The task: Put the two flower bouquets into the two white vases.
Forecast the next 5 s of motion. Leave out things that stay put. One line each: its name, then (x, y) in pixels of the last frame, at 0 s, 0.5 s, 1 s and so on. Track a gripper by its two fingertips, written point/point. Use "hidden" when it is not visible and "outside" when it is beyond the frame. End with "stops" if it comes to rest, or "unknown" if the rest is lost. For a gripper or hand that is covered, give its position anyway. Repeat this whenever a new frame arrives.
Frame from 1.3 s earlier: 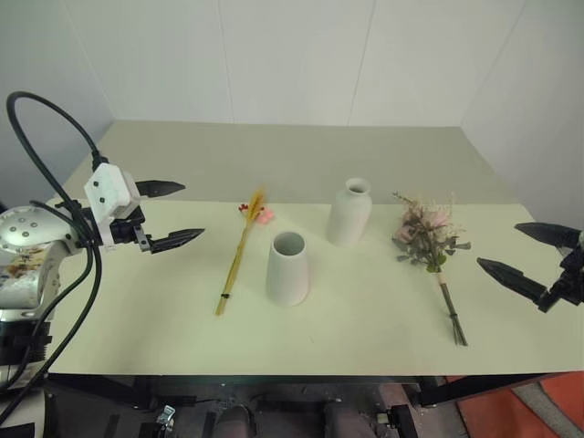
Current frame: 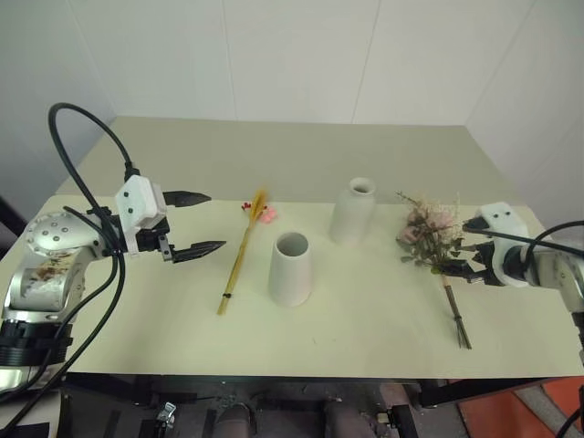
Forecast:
pink rose bouquet: (437, 257) (433, 255) (432, 174) (443, 22) (420, 39) (404, 69) (365, 111) (347, 134) (349, 135) (356, 135) (359, 135)
left gripper: (212, 198)/(227, 242) (218, 204)/(232, 248) (217, 206)/(231, 250) (217, 207)/(231, 251) (209, 212)/(224, 254) (211, 208)/(225, 251) (210, 208)/(225, 251) (213, 211)/(232, 246) (224, 227)/(248, 242) (232, 245)/(253, 253) (239, 242)/(249, 247)
right gripper: (459, 229)/(429, 266) (441, 260)/(431, 276) (439, 195)/(432, 200) (427, 50)/(420, 52) (400, 73)/(392, 76) (386, 104)/(378, 107) (378, 140)/(349, 152) (394, 177)/(357, 195) (442, 210)/(411, 239) (461, 233)/(432, 266) (476, 244)/(446, 276)

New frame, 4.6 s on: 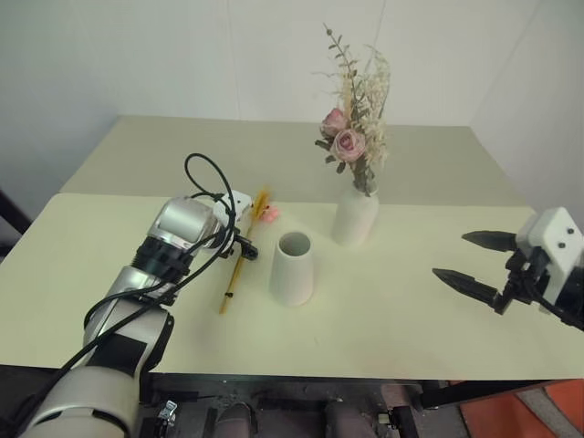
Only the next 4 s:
yellow wheat bouquet: (245, 246) (248, 240) (233, 140) (223, 59) (268, 85) (299, 129) (302, 151) (305, 174) (306, 183)
left gripper: (234, 249)/(253, 257) (241, 240)/(248, 245) (229, 157)/(237, 157) (228, 60)/(233, 62) (273, 111)/(278, 114) (289, 162)/(296, 168) (230, 166)/(243, 187) (171, 171)/(189, 205) (135, 173)/(159, 213)
right gripper: (461, 236)/(432, 269) (480, 245)/(449, 278) (493, 247)/(462, 281) (509, 247)/(480, 289) (513, 249)/(479, 289) (516, 249)/(480, 288) (520, 246)/(485, 285) (524, 242)/(490, 281) (518, 242)/(486, 279)

